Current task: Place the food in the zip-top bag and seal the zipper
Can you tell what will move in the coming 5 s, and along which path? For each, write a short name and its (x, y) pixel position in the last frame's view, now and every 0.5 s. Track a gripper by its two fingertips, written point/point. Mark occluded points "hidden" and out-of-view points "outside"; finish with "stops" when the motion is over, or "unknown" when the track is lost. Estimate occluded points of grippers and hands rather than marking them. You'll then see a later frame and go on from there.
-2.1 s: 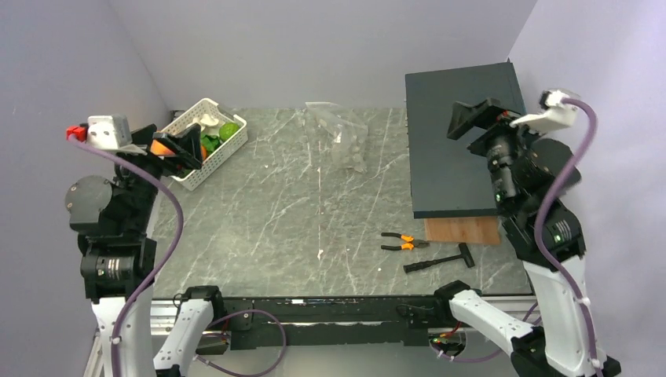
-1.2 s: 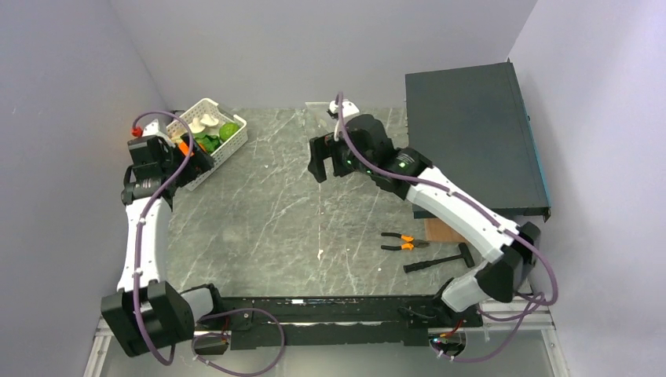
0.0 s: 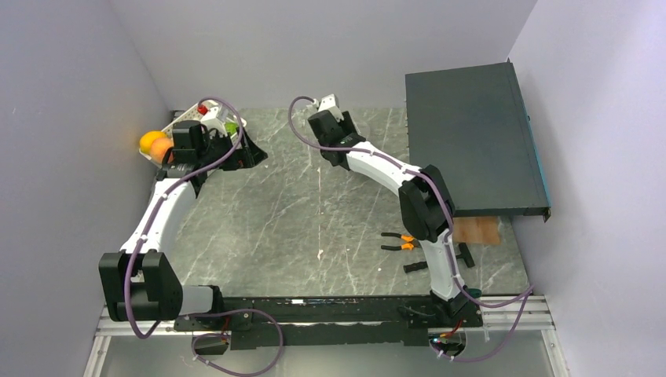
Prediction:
clear zip-top bag: (342, 137) (326, 161) (298, 170) (293, 171) (283, 171) (275, 173) (291, 179) (298, 179) (298, 179) (304, 177) (337, 175)
robot's left gripper: (244, 157)/(266, 155) (248, 159)/(265, 152) (245, 161)/(257, 153) (255, 170)/(262, 157) (266, 168)/(266, 167) (247, 155)/(247, 155) (271, 153)/(271, 153) (277, 154)/(277, 154) (279, 154)/(279, 154) (278, 154)/(278, 155) (259, 151)/(281, 157)
robot's right gripper: (343, 140)/(354, 135) (342, 164)/(342, 164) (332, 178)/(332, 178) (326, 177)/(326, 177) (319, 182)/(319, 182) (298, 213)/(313, 194) (278, 160)/(312, 156) (283, 171)/(314, 171) (291, 170)/(314, 169) (327, 170)/(327, 170) (345, 168)/(345, 168)

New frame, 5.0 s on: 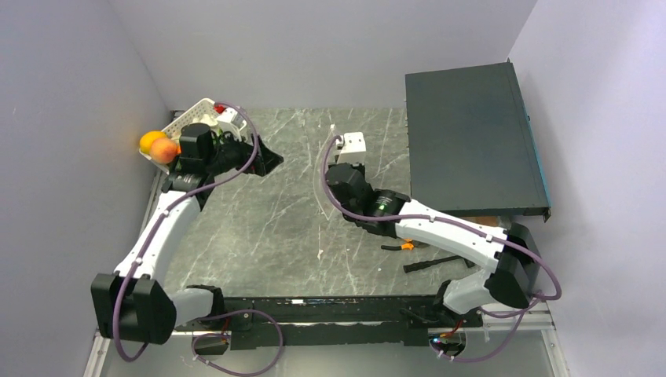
orange toy pumpkin: hidden hidden hidden (193, 151) (193, 151) (193, 151) (191, 149) (196, 150) (198, 148) (199, 147) (202, 137)
robot's left gripper: (261, 151)/(282, 158) (215, 153)/(246, 153) (170, 171)/(197, 154) (180, 171)/(200, 150) (184, 164)/(202, 146) (186, 169)/(202, 153) (188, 165)/(196, 158) (178, 167)/(197, 150) (187, 156)/(197, 148) (189, 154)/(196, 147) (188, 143)/(196, 138)
robot's right gripper: (343, 168)/(343, 168) (351, 172)/(351, 172) (344, 177)/(344, 177) (343, 176)/(343, 176) (341, 177)/(341, 177) stops

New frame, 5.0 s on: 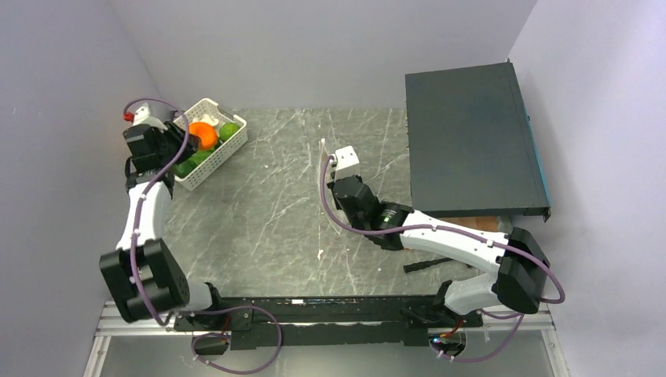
clear zip-top bag: (335, 185) (335, 189) (335, 191) (334, 194) (331, 200) (329, 200) (330, 199) (331, 198) (331, 198) (326, 201) (326, 200)
orange toy pumpkin: (202, 136) (278, 173) (323, 198) (321, 200) (331, 204) (326, 197) (329, 200) stops
robot's left gripper: (190, 143)/(198, 138) (268, 179)/(276, 179) (310, 197)/(318, 199) (305, 197)/(315, 198) (300, 194)/(321, 195) (290, 207)/(312, 205) (251, 179)/(282, 178) (199, 152)/(223, 131) (187, 150)/(201, 126) (184, 152)/(196, 129) (187, 161)/(197, 138)

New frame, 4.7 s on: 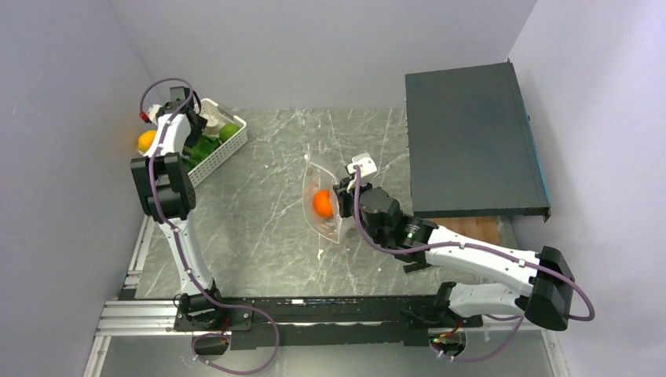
clear zip-top bag: (326, 201) (326, 200) (326, 200) (326, 200) (326, 200) (326, 200) (326, 201) (326, 201) (324, 190) (314, 185) (307, 188)
orange toy pumpkin: (325, 203) (328, 202) (329, 202) (328, 202) (328, 201) (328, 202) (328, 204) (328, 205) (331, 189) (320, 181) (312, 176)
green lettuce head: (197, 146) (197, 146) (198, 145) (202, 143) (210, 136) (222, 131) (251, 155) (298, 224) (311, 237) (312, 237) (303, 223)
yellow citrus fruit: (151, 141) (149, 132) (152, 131) (153, 133) (168, 142) (180, 150) hidden (178, 152) stops
robot's left gripper: (187, 156)/(198, 133) (187, 161)/(197, 139) (191, 155)/(194, 147) (196, 150)/(199, 141) (202, 141)/(206, 132) (214, 127)/(218, 118) (237, 144)/(243, 136) (295, 224)/(300, 226) (314, 239)/(321, 237) (310, 229)/(316, 224) (297, 219)/(305, 216)
robot's right gripper: (335, 186)/(335, 186) (334, 185)/(334, 185) (334, 185)/(334, 185) (334, 185)/(334, 185) (335, 184)/(335, 184) (335, 183)/(335, 183) (333, 187)/(333, 187) (332, 187)/(332, 187) (329, 193)/(329, 193) (315, 207)/(315, 207) (304, 212)/(304, 212)

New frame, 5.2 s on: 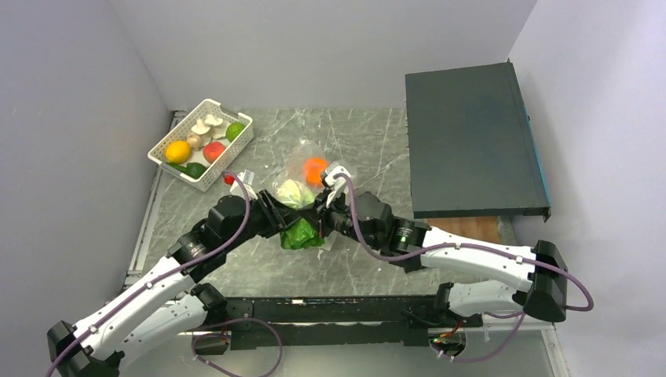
clear zip-top bag: (308, 190) (295, 208) (299, 223) (300, 229) (304, 231) (314, 228) (326, 222) (329, 221) (332, 220) stops
orange toy pumpkin: (316, 171) (309, 197) (315, 217) hidden hidden hidden hidden hidden hidden hidden hidden
green lettuce head: (299, 216) (291, 214) (294, 223) (293, 234) (301, 234) (313, 229) (325, 224) (328, 224) (331, 222) (335, 221) (337, 220)
robot's left gripper: (294, 215)/(301, 212) (284, 211)/(291, 208) (279, 222)/(302, 213) (274, 219)/(296, 213) (267, 236)/(281, 232) (293, 224)/(293, 224) (283, 234)/(304, 230) (305, 238)/(306, 238) (316, 223)/(316, 223) (317, 219)/(317, 219) (307, 226)/(307, 226)
robot's right gripper: (298, 211)/(298, 211) (297, 211)/(297, 211) (300, 201)/(300, 201) (303, 204)/(303, 204) (304, 202)/(304, 202) (314, 202)/(314, 202) (331, 193)/(331, 193) (333, 192)/(333, 192) (343, 189)/(343, 189) stops

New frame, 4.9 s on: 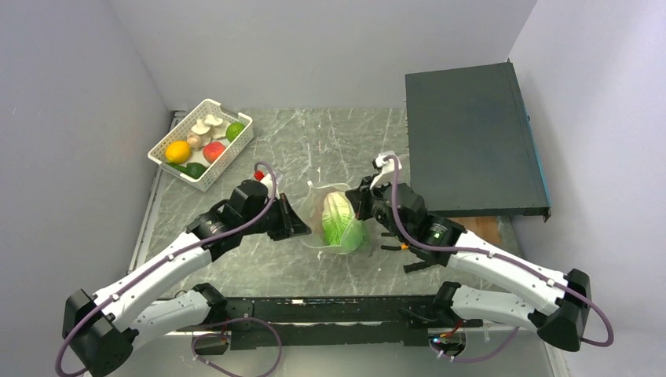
clear zip-top bag: (336, 219) (327, 211) (331, 207) (327, 209) (323, 213) (319, 213) (318, 213) (318, 213) (324, 215) (328, 220) (331, 226)
green lettuce head: (340, 222) (329, 216) (334, 214) (331, 216) (328, 220) (326, 222) (325, 222) (325, 222) (327, 223) (329, 226) (332, 229)
red-orange peach: (214, 152) (214, 152) (214, 152) (214, 152) (214, 152) (214, 152) (213, 152) (209, 144) (263, 179) (304, 207) (320, 225)
robot's left gripper: (310, 229)/(310, 229) (302, 216)/(311, 214) (250, 202)/(270, 196) (206, 179)/(224, 165) (191, 135)/(208, 125) (198, 150)/(222, 141) (204, 154)/(223, 147) (196, 144)/(218, 138) (246, 171)/(266, 170) (301, 204)/(315, 210) (310, 216)/(327, 221)
robot's right gripper: (348, 191)/(348, 191) (345, 186)/(345, 186) (354, 181)/(354, 181) (341, 188)/(341, 188) (334, 195)/(334, 195) (327, 202)/(327, 202) (326, 202)/(326, 202) (327, 201)/(327, 201) (329, 199)/(329, 199) (333, 198)/(333, 198) (337, 199)/(337, 199)

